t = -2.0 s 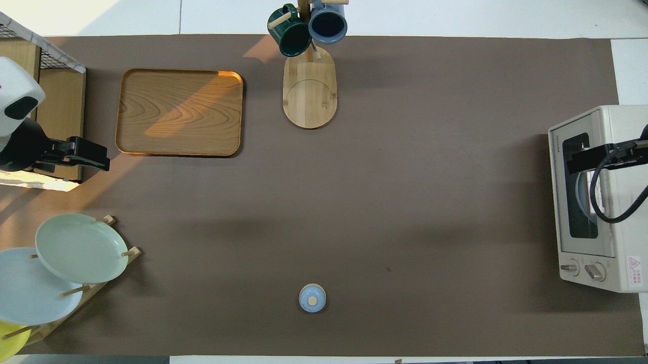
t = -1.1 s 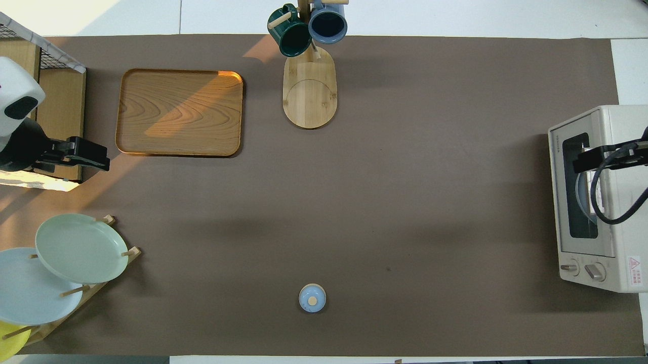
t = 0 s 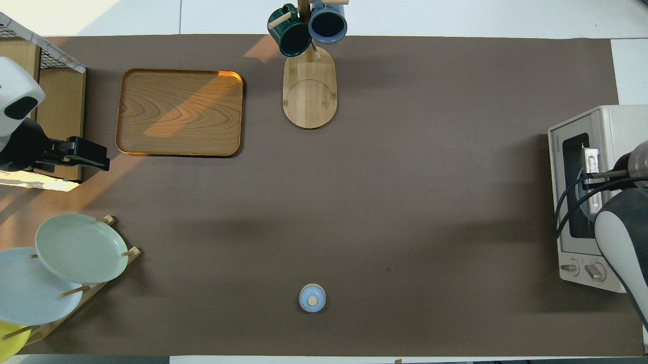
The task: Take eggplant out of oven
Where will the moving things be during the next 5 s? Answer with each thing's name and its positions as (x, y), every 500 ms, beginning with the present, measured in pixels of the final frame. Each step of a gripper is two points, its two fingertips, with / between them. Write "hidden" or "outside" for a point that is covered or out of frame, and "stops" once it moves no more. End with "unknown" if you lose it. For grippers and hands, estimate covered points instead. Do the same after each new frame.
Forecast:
toaster oven door: (583, 185) (583, 185) (577, 185) (548, 186) (531, 188) (526, 189) stops
light blue plate: (605, 189) (605, 189) hidden hidden hidden (605, 189) (605, 189) hidden (574, 188) stops
robot's right gripper: (600, 185)/(600, 185) (599, 185)/(599, 185) (593, 184)/(593, 184) (532, 179)/(532, 179) (498, 178)/(498, 178) (485, 181)/(485, 181) (481, 181)/(481, 181) (505, 178)/(487, 178) (551, 192)/(523, 187) (543, 195)/(521, 193) (542, 196)/(524, 195)

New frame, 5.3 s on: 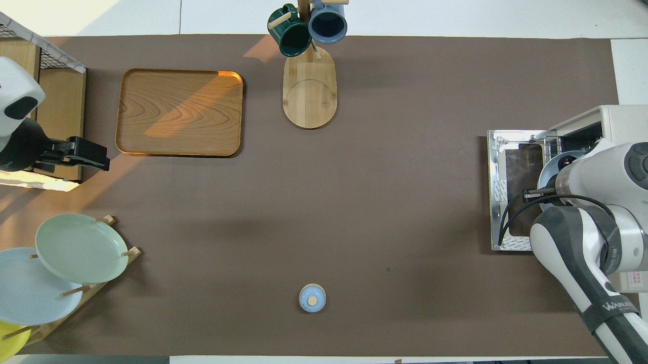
light blue plate: (574, 188) (548, 176) hidden (332, 180) (324, 186) (314, 193) stops
dark purple eggplant: (575, 184) hidden hidden (349, 182) (339, 188) (328, 195) hidden (326, 196) stops
robot's left gripper: (103, 163)/(51, 166) (103, 163)/(51, 166) (103, 163)/(51, 166) (103, 163)/(51, 166) (103, 163)/(51, 166) (103, 163)/(51, 166) (103, 163)/(51, 166) (128, 157)/(78, 157) (235, 157)/(191, 153) (317, 173)/(280, 167) (335, 187)/(301, 180)
robot's right gripper: (540, 198)/(535, 199) (518, 191)/(516, 191) (429, 182)/(428, 183) (322, 188)/(320, 188) (283, 194)/(282, 194) (278, 194)/(272, 194) (314, 191)/(297, 192) (418, 189)/(418, 189) (465, 200)/(465, 200) (484, 199)/(483, 199) (488, 198)/(488, 198)

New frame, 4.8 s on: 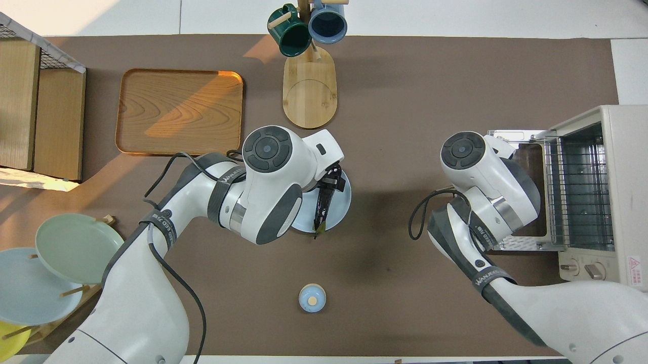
toaster oven door: (524, 190) (536, 189) (583, 185) stops
dark purple eggplant: (326, 196) (326, 196) (326, 196) (319, 197) (278, 168) (203, 126) (178, 115) (184, 117) stops
robot's left gripper: (332, 184)/(297, 177) (337, 194)/(303, 186) (334, 196)/(307, 190) (326, 194)/(313, 191) (291, 166)/(277, 165) (195, 124)/(181, 125) (186, 112)/(174, 113) (189, 113)/(174, 113) (176, 98)/(140, 101) (126, 101)/(81, 106) (114, 149)/(65, 153)
robot's right gripper: (486, 199)/(486, 199) (515, 194)/(514, 194) (598, 190)/(589, 193) (599, 182)/(561, 190) (601, 174)/(553, 184) (594, 159)/(544, 165) (615, 151)/(564, 156) (636, 152)/(583, 155) (622, 150)/(568, 156) (616, 150)/(562, 157) (612, 150)/(558, 158)

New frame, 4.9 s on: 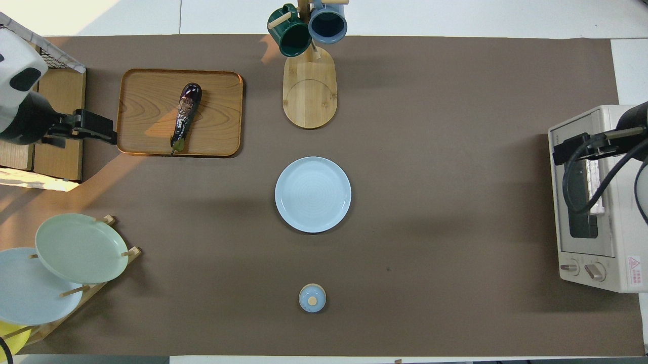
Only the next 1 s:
robot's left gripper: (111, 136)/(61, 140) (116, 170)/(67, 173) (103, 177)/(51, 179)

